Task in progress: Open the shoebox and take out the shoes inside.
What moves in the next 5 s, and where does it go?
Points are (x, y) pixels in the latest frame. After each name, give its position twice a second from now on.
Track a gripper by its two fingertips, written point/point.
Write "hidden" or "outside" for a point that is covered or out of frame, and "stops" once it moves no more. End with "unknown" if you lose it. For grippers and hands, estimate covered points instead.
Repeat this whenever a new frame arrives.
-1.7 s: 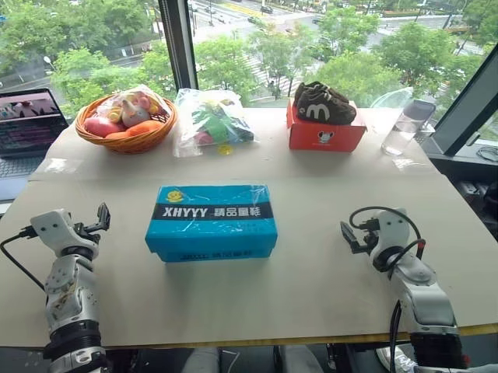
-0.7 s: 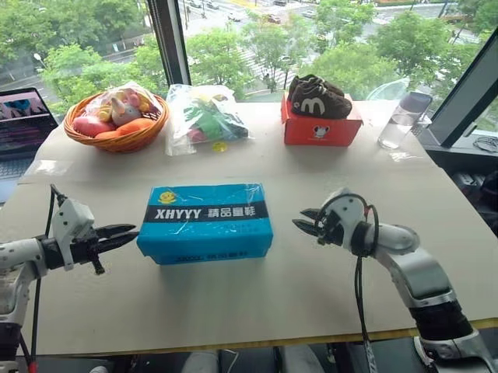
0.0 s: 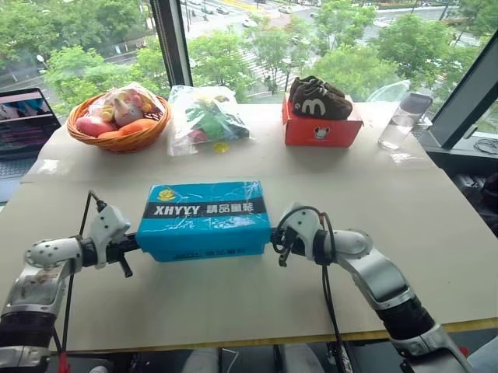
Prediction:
blue shoebox: (205, 221) (222, 218) (235, 216) (237, 219) (239, 222) (235, 218) (228, 210) (221, 209) (215, 209) stops
left gripper: (156, 239)/(155, 235) (173, 234)/(173, 231) (182, 232)/(181, 229) (172, 247)/(170, 244) (166, 266)/(164, 263) (138, 263)/(136, 261) (137, 255)/(136, 252) (142, 249)/(140, 246) (146, 243)/(145, 240) (141, 214)/(139, 211) (144, 206)/(143, 202)
right gripper: (258, 235)/(258, 232) (272, 233)/(273, 230) (287, 232)/(288, 229) (288, 251)/(289, 248) (265, 266)/(266, 263) (243, 239)/(244, 236) (229, 210)/(230, 207) (224, 174)/(226, 171) (220, 138)/(222, 135) (216, 183)/(222, 166) (217, 201)/(225, 181)

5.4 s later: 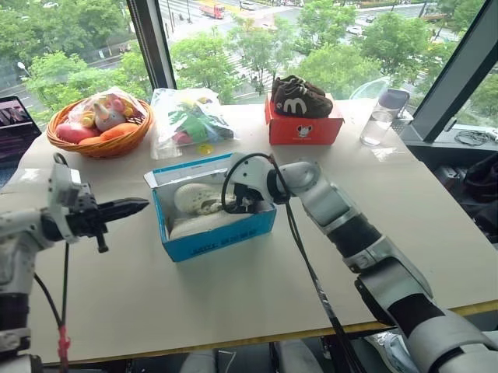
white child's shoe: (216, 199) (214, 204) (216, 203) (218, 204) (219, 206) (219, 203) (218, 190) (232, 151) (295, 153) (352, 178) (362, 186)
left gripper: (149, 203)/(148, 200) (179, 218)/(177, 215) (165, 215)/(163, 213) (156, 220)/(154, 217) (149, 226)/(146, 224) (149, 225)/(147, 223) (151, 223)/(149, 221) stops
right gripper: (218, 209)/(226, 190) (210, 228)/(221, 203) (208, 216)/(220, 193) (214, 214)/(223, 197) (221, 212)/(225, 204) (220, 202)/(223, 198) (218, 182)/(221, 179) (238, 143)/(240, 139) (303, 143)/(305, 140) (359, 166)/(361, 162) (370, 169)/(374, 165)

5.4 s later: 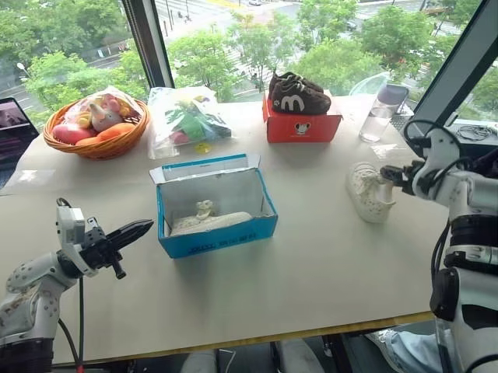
blue shoebox: (216, 207) (216, 207) (216, 207) (217, 207) (217, 207) (218, 207) (220, 207) (220, 202) (218, 193) (206, 185) (198, 189)
white child's shoe: (212, 221) (212, 221) (212, 221) (212, 221) (212, 220) (213, 219) (215, 220) (214, 213) (209, 193) (204, 173) (206, 183)
right gripper: (380, 173)/(384, 167) (313, 181)/(321, 170) (227, 207)/(241, 190) (189, 217)/(205, 196) (198, 203)/(212, 181) (206, 196)/(217, 169) (222, 220)/(229, 191) (227, 223)/(233, 195) (222, 204)/(231, 176) (219, 187)/(230, 166) (223, 197)/(233, 176)

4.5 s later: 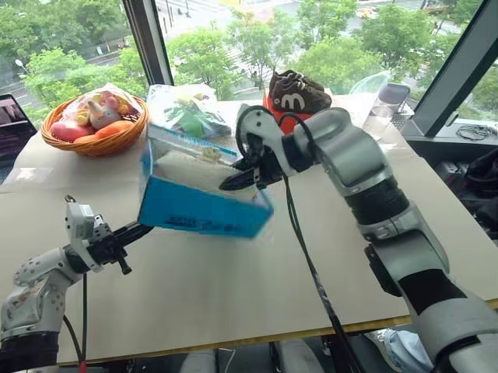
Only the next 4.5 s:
blue shoebox: (206, 185) (198, 189) (201, 211) (201, 211) (201, 211) (201, 211) (204, 211) (207, 210) stops
white child's shoe: hidden hidden (373, 193) (373, 193) (373, 193) (373, 193) (377, 194) (384, 197) stops
white child's shoe: (204, 173) (206, 183) (204, 189) (214, 163) (233, 142) (327, 147) (343, 202) stops
left gripper: (156, 223)/(154, 220) (151, 225)/(149, 221) (114, 230)/(111, 227) (137, 220)/(135, 217) (160, 213)/(157, 211) (167, 211)/(165, 209) (169, 210)/(167, 207) (170, 209)/(167, 207) (131, 202)/(129, 200) (93, 196)/(91, 193)
right gripper: (219, 187)/(230, 166) (223, 197)/(233, 176) (219, 199)/(230, 177) (228, 176)/(241, 155) (246, 156)/(260, 138) (330, 162)/(342, 145) (331, 210)/(348, 200) (327, 211)/(355, 200) (326, 201)/(340, 192) (326, 190)/(325, 183)

